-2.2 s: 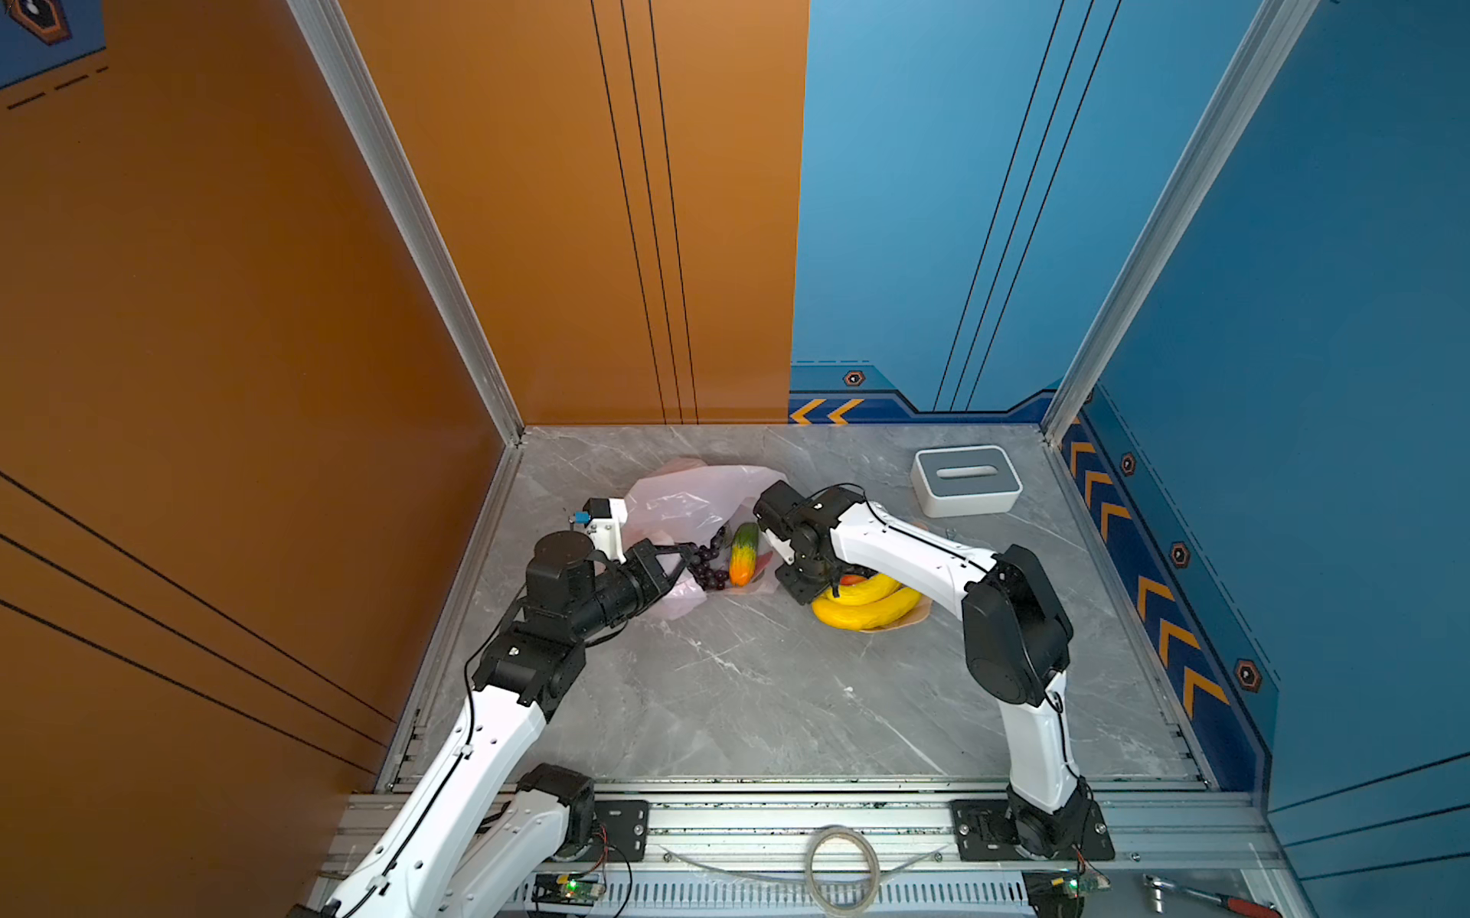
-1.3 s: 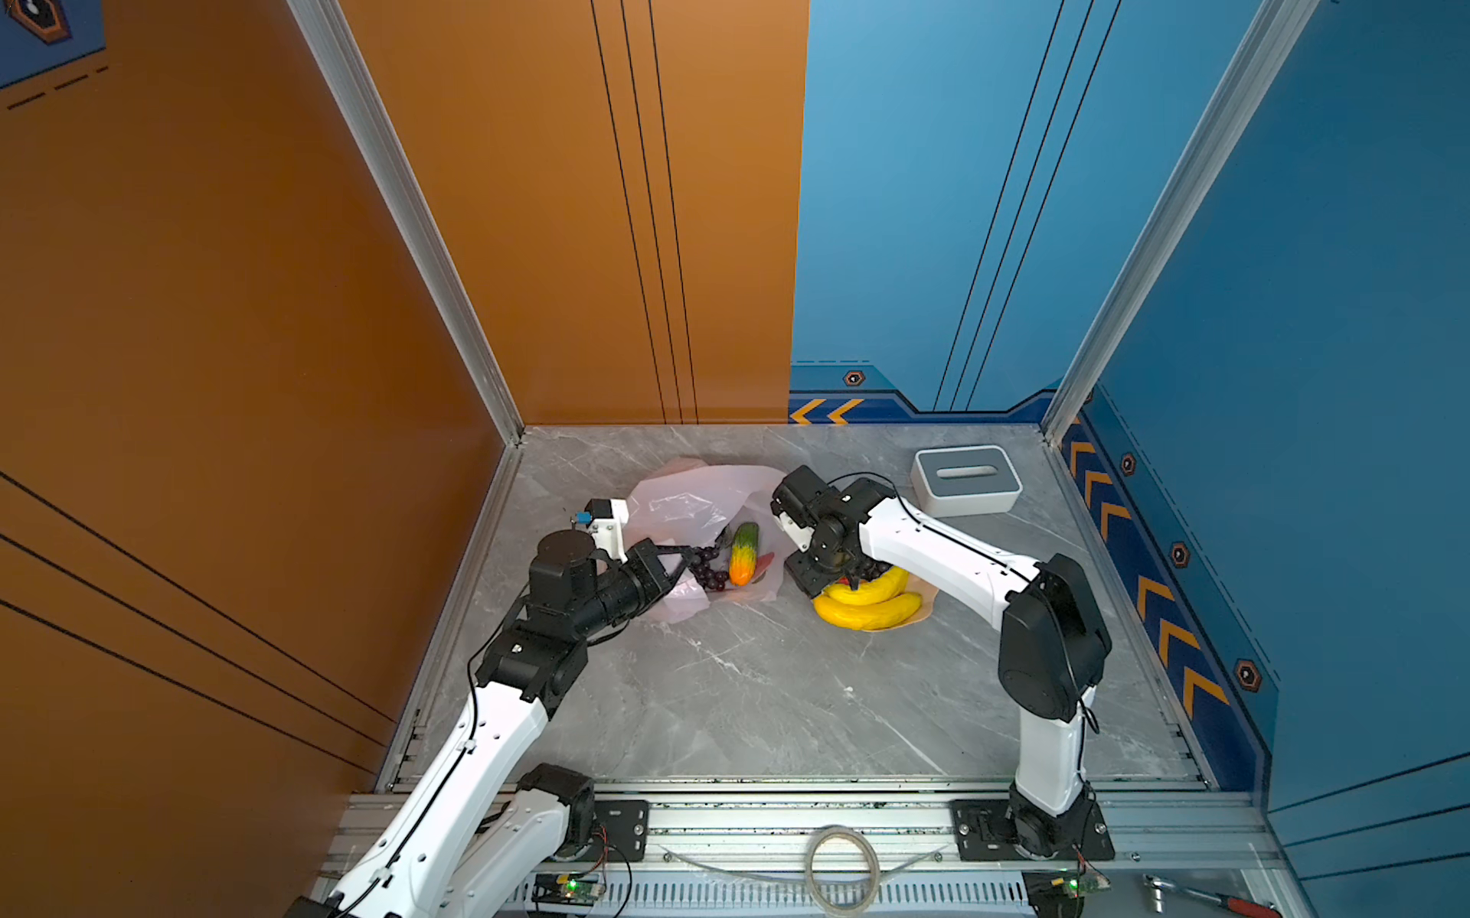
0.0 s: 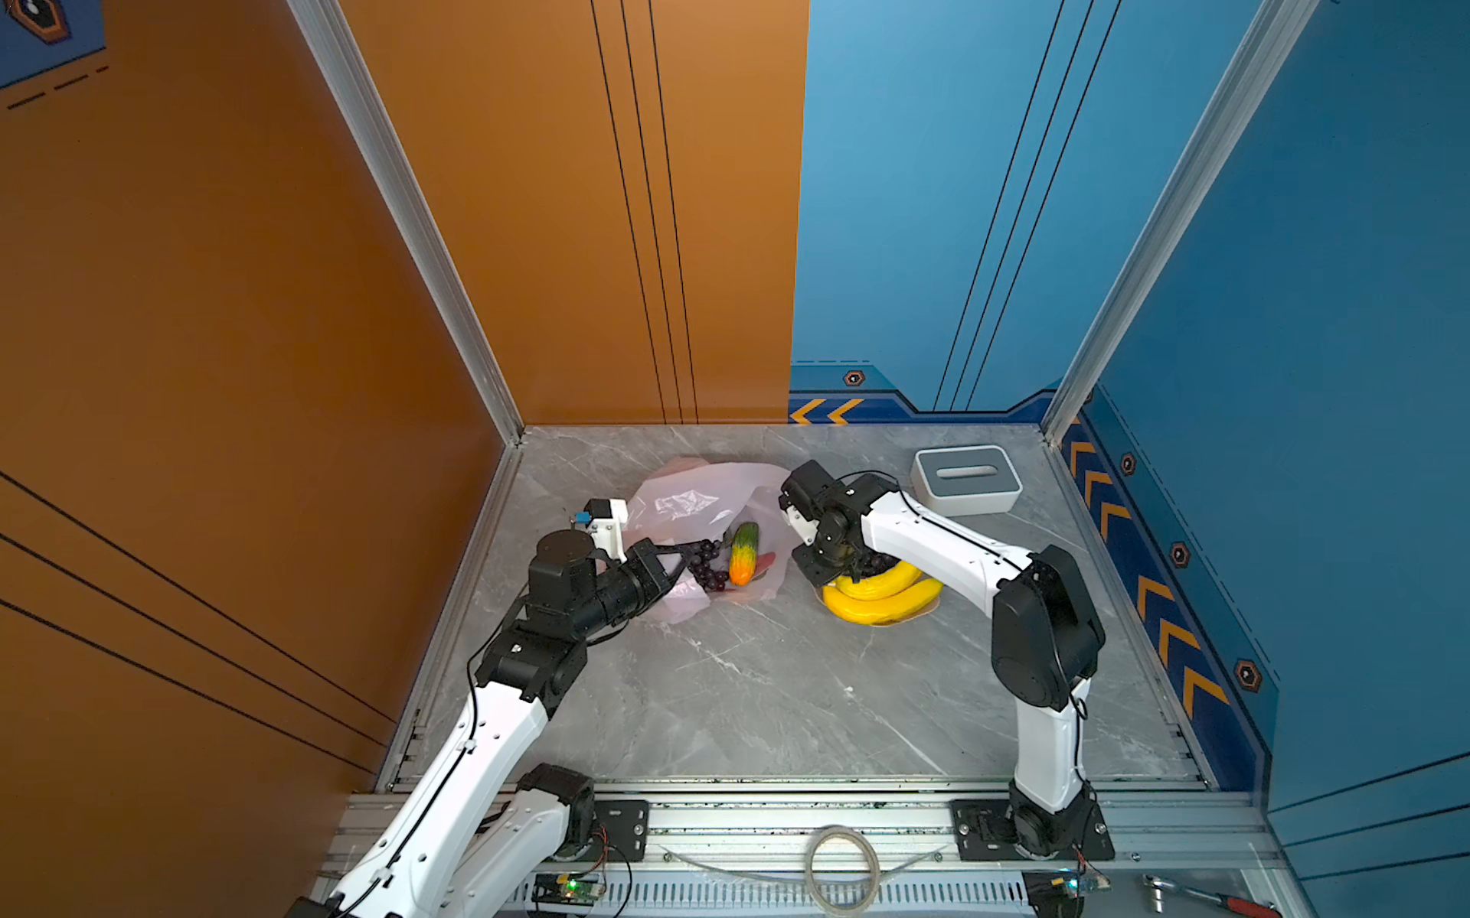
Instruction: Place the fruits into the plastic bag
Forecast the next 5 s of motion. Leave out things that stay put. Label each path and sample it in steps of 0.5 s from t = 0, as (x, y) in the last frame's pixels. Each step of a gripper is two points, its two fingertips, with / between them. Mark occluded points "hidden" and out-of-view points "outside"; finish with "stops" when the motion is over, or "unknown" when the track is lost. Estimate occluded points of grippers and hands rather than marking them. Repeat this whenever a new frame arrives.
yellow banana bunch: (882, 594) (884, 590) (854, 569) (784, 527) (749, 526) (739, 549) (744, 549) (743, 554) stops
robot's left gripper: (690, 551)/(690, 551) (689, 551)/(690, 551) (690, 551)/(691, 550) (693, 548)/(693, 548) (693, 524)/(694, 523) (693, 506)/(693, 505) (695, 509)/(695, 508) (698, 511)/(698, 510) (683, 484)/(683, 483) (675, 479)/(674, 478) (677, 497)/(676, 496)
robot's right gripper: (818, 573)/(822, 570) (818, 565)/(823, 563) (807, 519)/(812, 520) (763, 448)/(763, 451) (736, 462)/(736, 464) (712, 503)/(715, 503) (715, 501)/(720, 501) (702, 471)/(708, 471) (669, 507)/(684, 507) (674, 500)/(701, 501) (719, 473)/(762, 471)

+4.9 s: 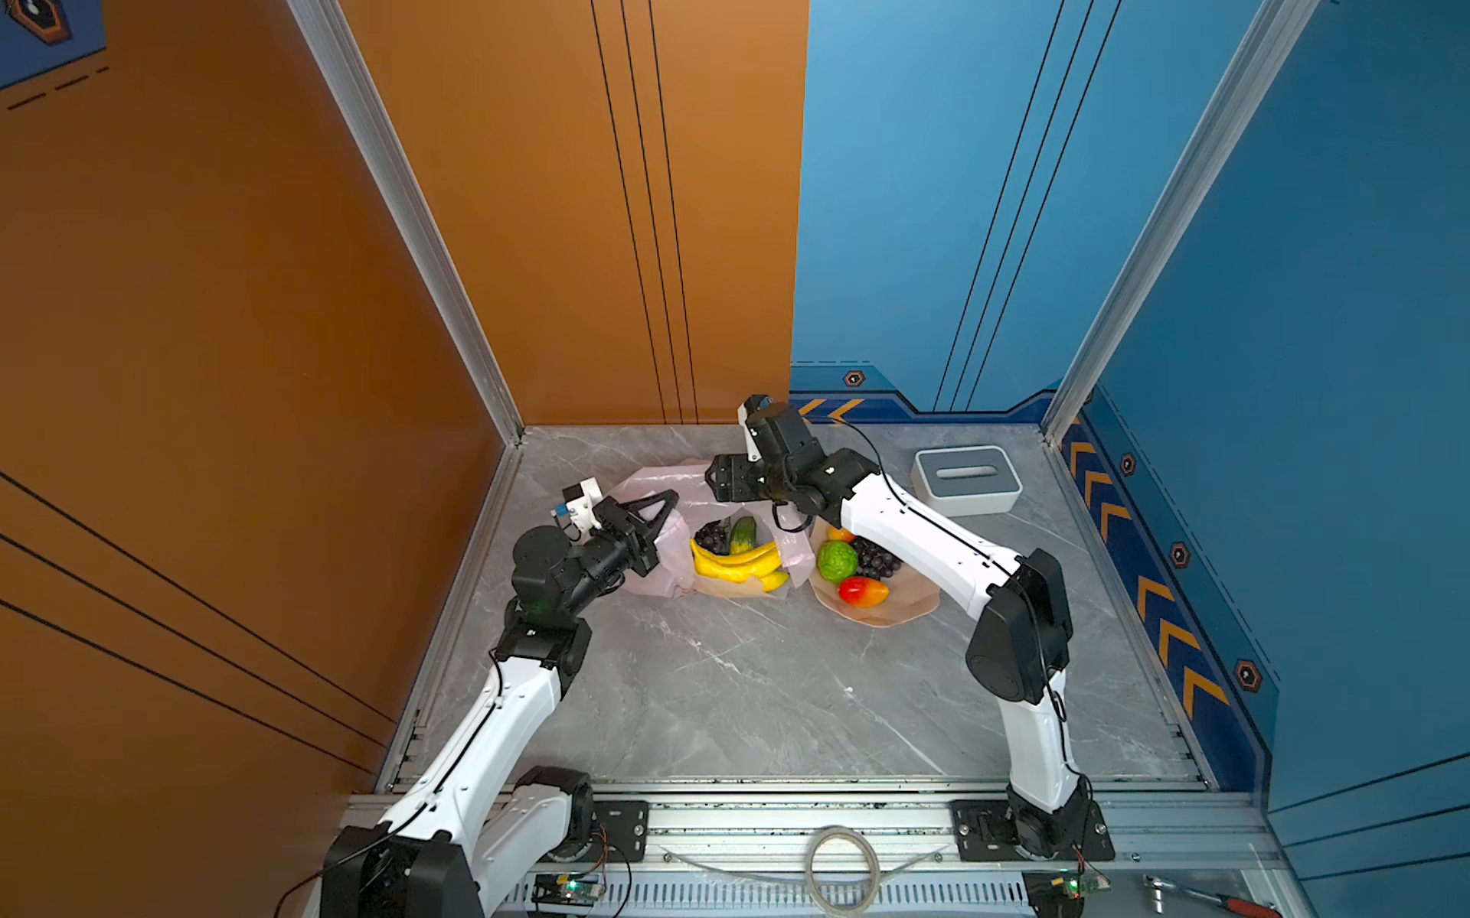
red-orange mango: (861, 590) (861, 590) (861, 590) (861, 590) (862, 590) (863, 592) (865, 589) (873, 574) (868, 552) (826, 543) (784, 534)
robot's left gripper: (675, 494)/(675, 493) (686, 516)/(686, 515) stops
robot's right gripper: (710, 475)/(753, 473) (741, 470)/(788, 464) (817, 554)/(872, 542) (860, 561)/(914, 564) (847, 581)/(901, 589) (837, 581)/(889, 592) (841, 586)/(883, 593) (849, 562)/(890, 571) (853, 525)/(893, 538) (832, 488)/(861, 507) (767, 499)/(793, 517)

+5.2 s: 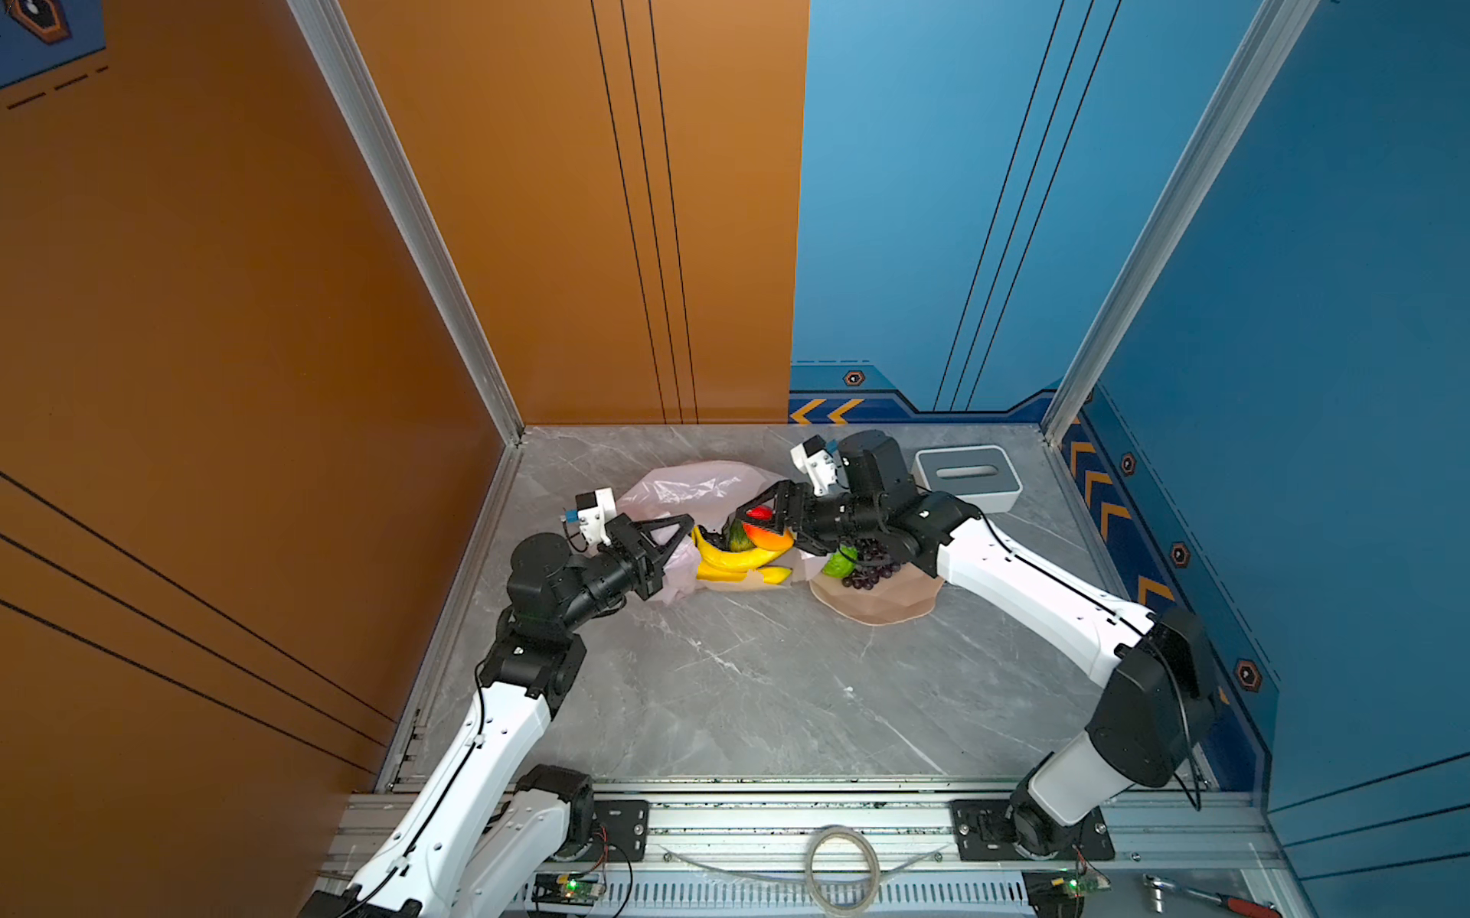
red-orange mango: (767, 530) (740, 528) (726, 535) (727, 537) (729, 539) stops
robot's right gripper: (741, 515)/(769, 532) (713, 519)/(744, 531) (702, 528)/(739, 531) (710, 535)/(750, 530) (713, 522)/(753, 517) (711, 527)/(751, 521) (707, 534)/(752, 527) (703, 535)/(753, 527) (691, 514)/(741, 507) (691, 505)/(739, 502) (696, 529)/(734, 536)

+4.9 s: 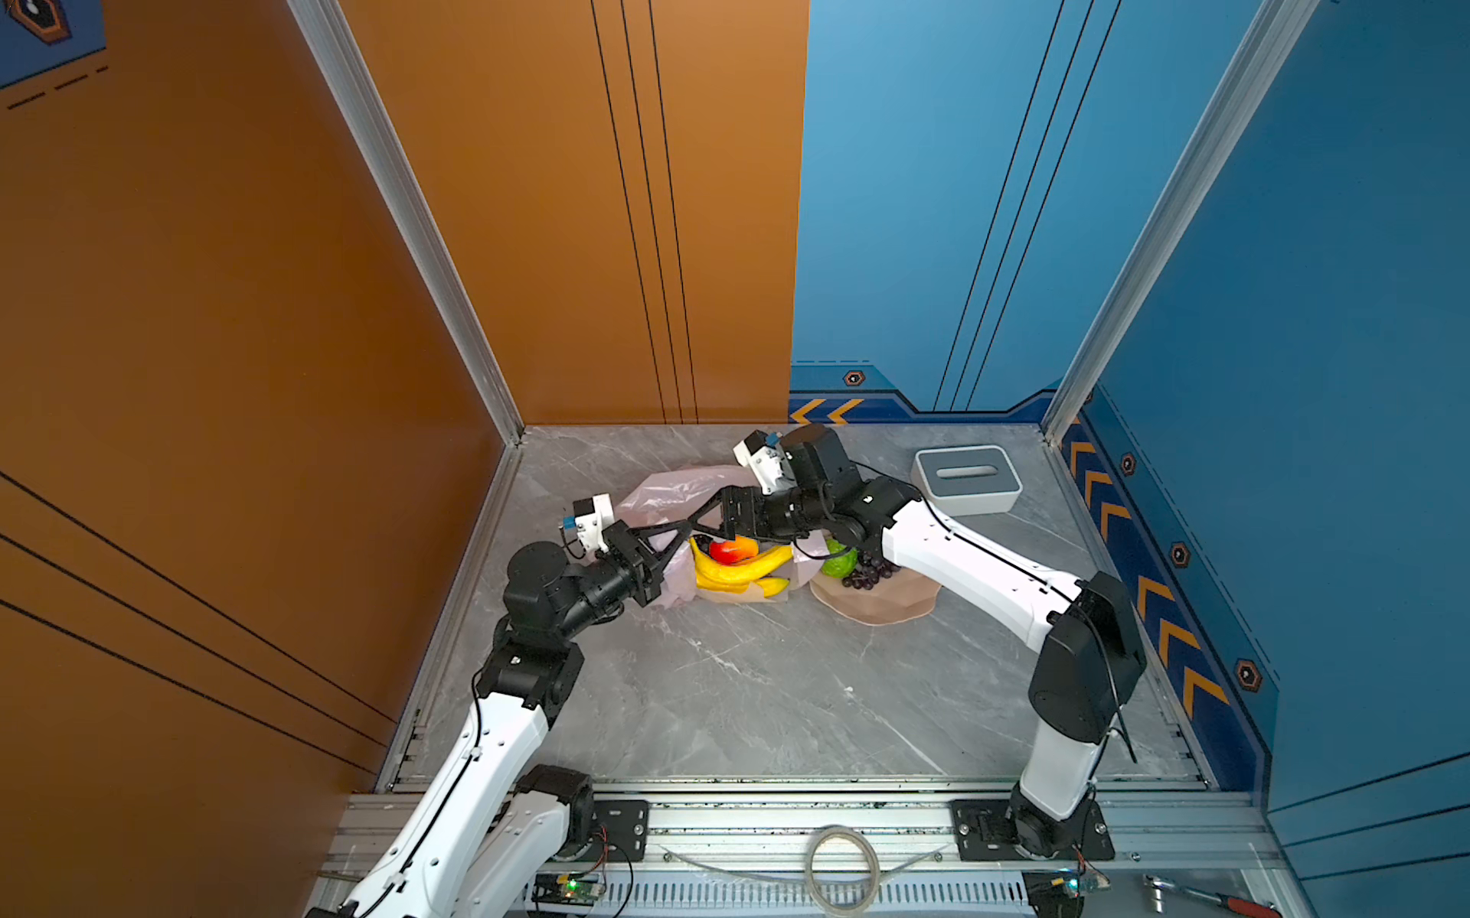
round green fruit: (838, 558) (838, 558) (838, 558) (838, 558) (838, 558) (838, 558) (838, 558) (838, 558) (839, 555) (845, 533) (859, 503)
robot's right gripper: (692, 523)/(732, 529) (758, 542)/(793, 545) (846, 554)/(904, 552) (841, 563)/(899, 559) (818, 550)/(873, 548) (816, 549)/(862, 549) (815, 556)/(859, 556) (821, 558)/(857, 557) (823, 556)/(855, 555) (828, 524)/(860, 524) (844, 498)/(877, 500)

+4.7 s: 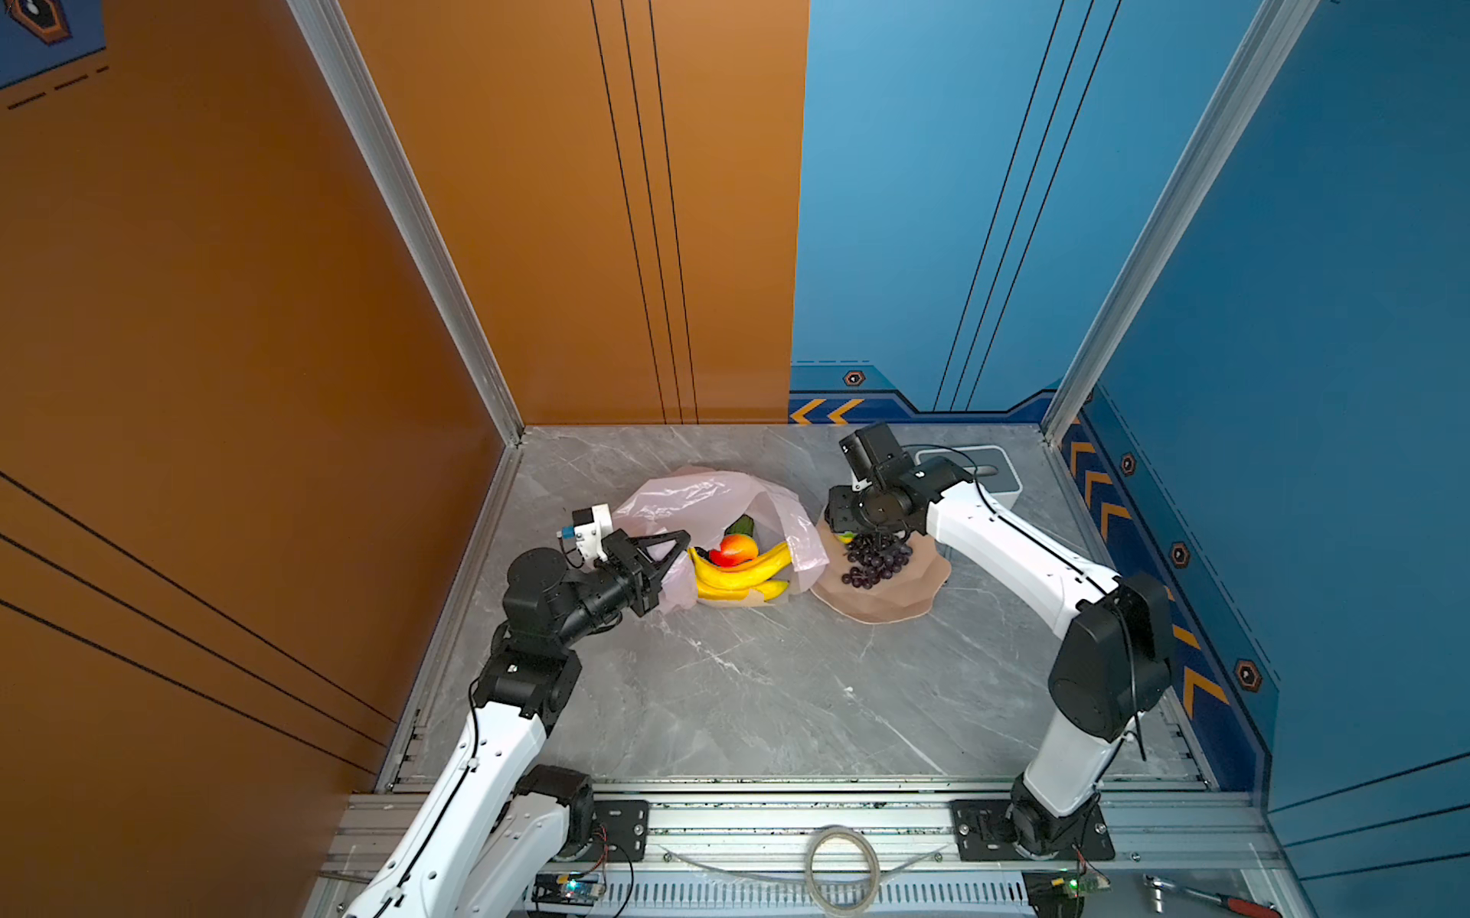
round green fruit: (848, 523) (866, 489) (844, 490) (810, 509) (761, 547) (718, 548) (698, 541) (681, 540) hidden hidden hidden
robot's right gripper: (832, 515)/(864, 516) (853, 488)/(883, 496) (839, 472)/(854, 487) (800, 506)/(812, 521) (749, 553)/(765, 565) (701, 548)/(723, 556) (685, 541)/(710, 545) (669, 548)/(696, 545) (655, 546)/(684, 542) (646, 544)/(686, 539) (642, 544)/(689, 538)

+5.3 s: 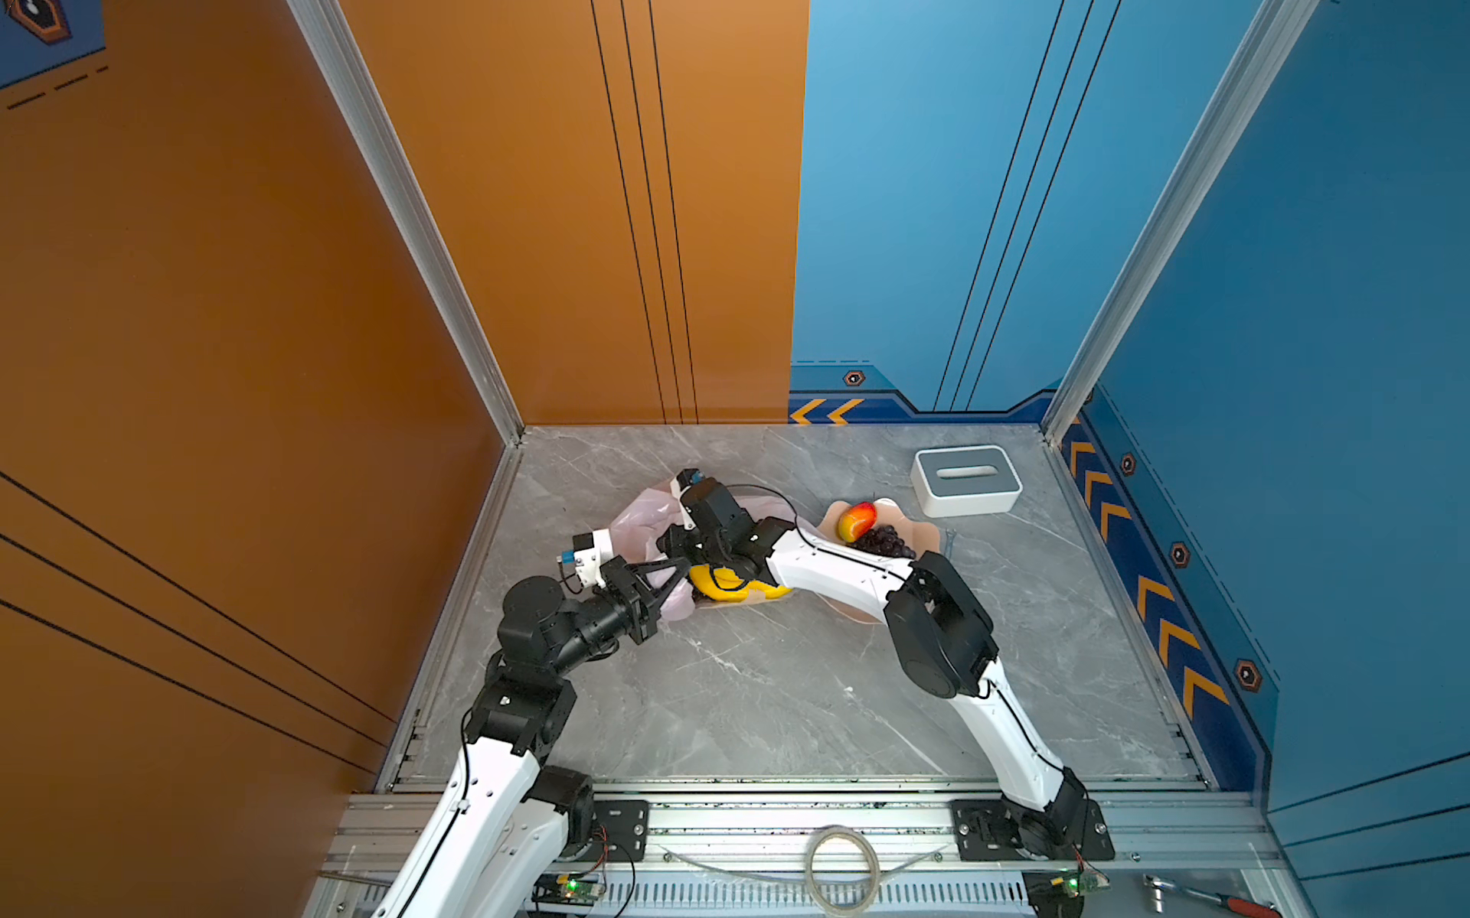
robot's right gripper: (640, 545)/(688, 539) (657, 551)/(707, 548) (692, 548)/(746, 542) (780, 542)/(838, 533) (884, 523)/(944, 530) (860, 503)/(912, 518) (839, 492)/(885, 511) (836, 502)/(879, 519) (839, 506)/(872, 519) (845, 508)/(866, 516) (850, 494)/(870, 502)

